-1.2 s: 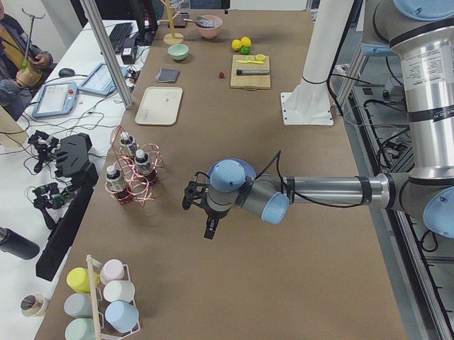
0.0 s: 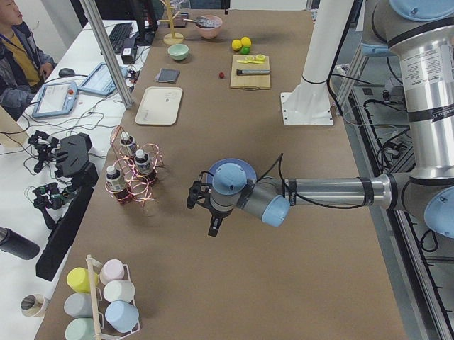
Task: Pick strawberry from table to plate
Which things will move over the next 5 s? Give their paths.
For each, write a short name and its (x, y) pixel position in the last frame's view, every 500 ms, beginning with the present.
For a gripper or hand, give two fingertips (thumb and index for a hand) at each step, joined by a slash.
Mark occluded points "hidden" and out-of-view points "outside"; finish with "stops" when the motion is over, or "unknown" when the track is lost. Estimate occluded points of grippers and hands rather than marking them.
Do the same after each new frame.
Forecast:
blue plate: (232, 179) (232, 179) (232, 179) (232, 179) (232, 179) (232, 179) (232, 179) (231, 176) (226, 159) (229, 137) (233, 115)
left gripper: (209, 235)/(215, 237) (211, 234)/(217, 235) (214, 229)/(219, 229) (216, 221)/(222, 222) (218, 214)/(223, 214) (217, 209)/(222, 209) (217, 205)/(222, 205) (218, 202)/(223, 202) (221, 184)/(226, 184) (228, 157)/(232, 157) (234, 129)/(238, 129)
right gripper: (225, 13)/(228, 13) (225, 13)/(228, 13) (225, 14)/(228, 14) (225, 15)/(228, 15) (225, 16)/(228, 16) (224, 17)/(227, 17) (223, 18)/(226, 18) (221, 18)/(224, 18) (215, 21)/(218, 21) (217, 40)/(220, 40) (219, 59)/(222, 59)
human hand on the right: (43, 68)/(44, 75) (39, 67)/(40, 73) (36, 68)/(36, 74) (34, 71)/(34, 77) (34, 73)/(33, 78) (44, 67)/(43, 72) (50, 64)/(50, 68) outside outside outside outside

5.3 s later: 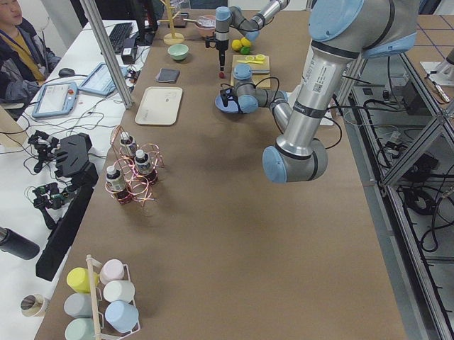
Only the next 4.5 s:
red strawberry: (221, 75) (221, 75) (221, 75) (219, 73) (229, 81) (242, 93) hidden hidden hidden (243, 101)
left gripper: (238, 113)/(242, 113) (239, 114)/(243, 114) (240, 115)/(243, 115) (237, 114)/(242, 114) (229, 122)/(233, 121) (217, 133)/(222, 132) (215, 135)/(220, 135) (211, 136)/(216, 135) (205, 148)/(210, 148) (195, 175)/(200, 176)
right gripper: (221, 71)/(223, 71) (222, 74)/(225, 74) (223, 76)/(226, 76) (220, 74)/(224, 74) (229, 81)/(233, 81) (243, 95)/(247, 95) (245, 99)/(249, 99) (234, 84)/(238, 84) (225, 63)/(228, 63) (217, 36)/(220, 36)

